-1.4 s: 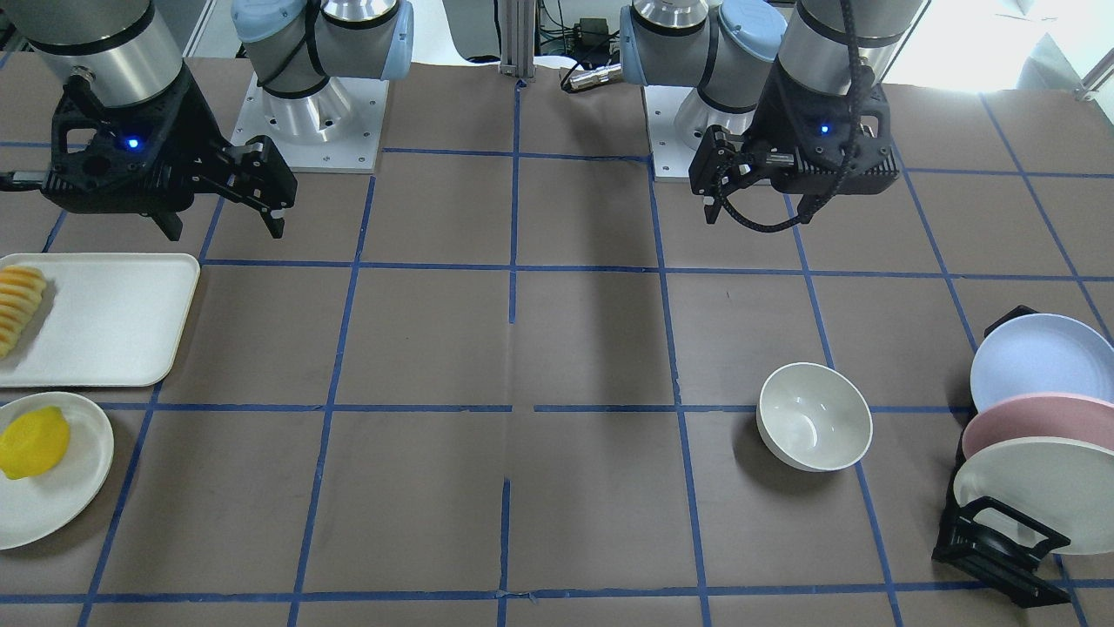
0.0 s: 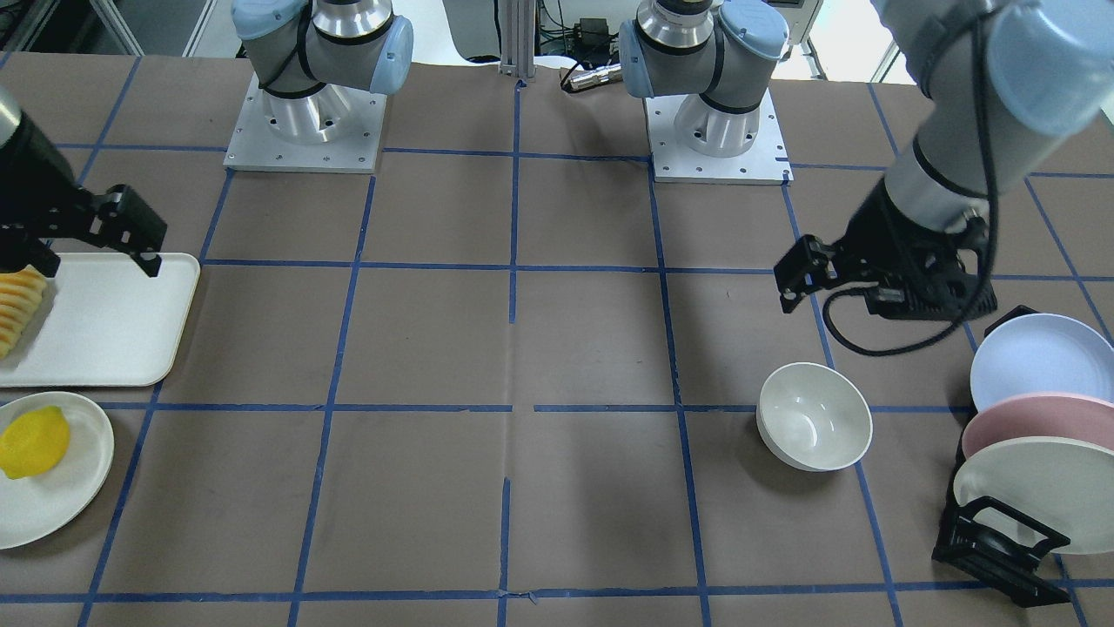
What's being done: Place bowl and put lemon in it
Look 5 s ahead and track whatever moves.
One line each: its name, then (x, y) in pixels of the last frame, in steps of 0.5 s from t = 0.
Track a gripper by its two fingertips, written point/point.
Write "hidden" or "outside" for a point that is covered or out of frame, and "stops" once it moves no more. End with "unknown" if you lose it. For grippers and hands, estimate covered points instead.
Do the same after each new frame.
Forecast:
white bowl: (813, 416) (813, 416) (813, 416) (813, 416) (757, 401) (702, 386) (636, 375) (545, 379) (510, 388) (507, 401) (507, 401)
yellow lemon: (33, 442) (33, 442) (33, 442) (33, 442) (29, 420) (24, 398) (55, 376) (181, 357) (285, 366) (378, 392) (426, 400)
robot's left gripper: (865, 307)/(788, 306) (919, 387)/(854, 387) (888, 403)/(828, 400) (872, 417)/(825, 413) (852, 417)/(852, 417) (815, 398)/(815, 398) (671, 385)/(671, 385) (575, 386)/(575, 386) (563, 403)/(558, 402) (626, 381)/(570, 378) (722, 311)/(649, 305)
robot's right gripper: (157, 272)/(63, 273) (53, 348)/outside (59, 418)/outside (80, 441)/(11, 456) (70, 442)/(22, 452) (42, 416)/outside (93, 370)/(36, 377) (227, 349)/(171, 351) (344, 358)/(293, 357) (416, 389)/(367, 387) (501, 396)/(456, 394)

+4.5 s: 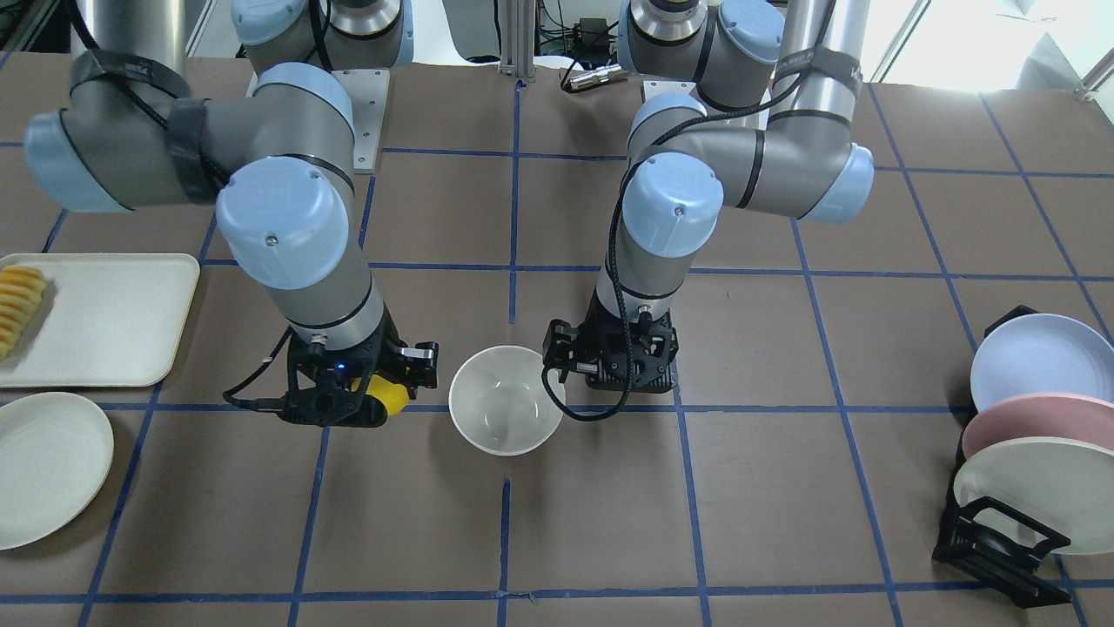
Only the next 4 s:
yellow lemon: (378, 392) (426, 400) (473, 407) (508, 413) stops
robot's left gripper: (626, 381)/(570, 378) (722, 311)/(649, 305) (774, 246)/(694, 241) (795, 229)/(714, 224) stops
robot's right gripper: (416, 389)/(367, 387) (501, 396)/(456, 394) (527, 401)/(486, 400) (535, 405)/(483, 405) (528, 341)/(458, 339) (396, 275)/(314, 270) (324, 225)/(238, 224) stops

